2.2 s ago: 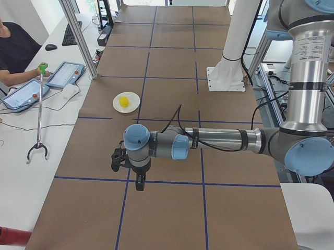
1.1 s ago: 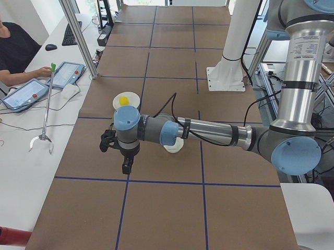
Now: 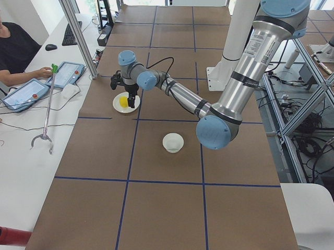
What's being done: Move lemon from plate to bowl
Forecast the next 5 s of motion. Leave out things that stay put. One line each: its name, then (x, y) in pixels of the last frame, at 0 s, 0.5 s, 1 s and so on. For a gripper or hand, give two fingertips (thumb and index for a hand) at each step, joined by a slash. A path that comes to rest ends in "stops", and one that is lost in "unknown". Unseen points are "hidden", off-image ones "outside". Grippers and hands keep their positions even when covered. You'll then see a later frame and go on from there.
black robot gripper: (131, 108)/(131, 105) (127, 107)/(128, 104) (124, 106)/(125, 103) (121, 106)/(122, 102) (120, 107)/(121, 102) (120, 108)/(121, 103) (120, 108)/(121, 104) (122, 109)/(123, 104) (122, 109)/(123, 104) (123, 109)/(124, 104) (126, 110)/(126, 105)
human hand: (51, 68)/(54, 72) (51, 68)/(54, 72) (51, 69)/(54, 72) (52, 69)/(54, 72) (52, 69)/(54, 72) (52, 69)/(54, 72) (51, 68)/(54, 72) (48, 66)/(52, 71) (46, 65)/(52, 71) stops

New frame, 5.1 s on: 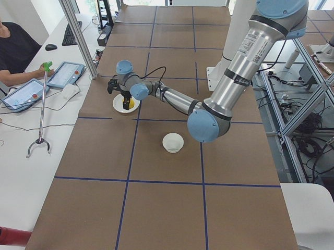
yellow lemon: (129, 104) (145, 118) (162, 133) (170, 140) (171, 141) (172, 142) (172, 142) (172, 142) (172, 143) hidden hidden
black robot gripper: (126, 110)/(127, 105) (145, 126)/(145, 121) (163, 142)/(163, 136) (171, 148)/(172, 143) (173, 148)/(173, 142) (174, 148)/(174, 142) (162, 152)/(162, 147) (147, 157)/(148, 153) (140, 164)/(141, 160) (141, 173)/(141, 169) (142, 179)/(143, 175)

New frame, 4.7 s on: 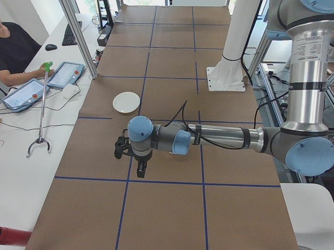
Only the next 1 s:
black robot gripper: (141, 178)/(141, 173) (143, 181)/(144, 177) (146, 184)/(146, 180)

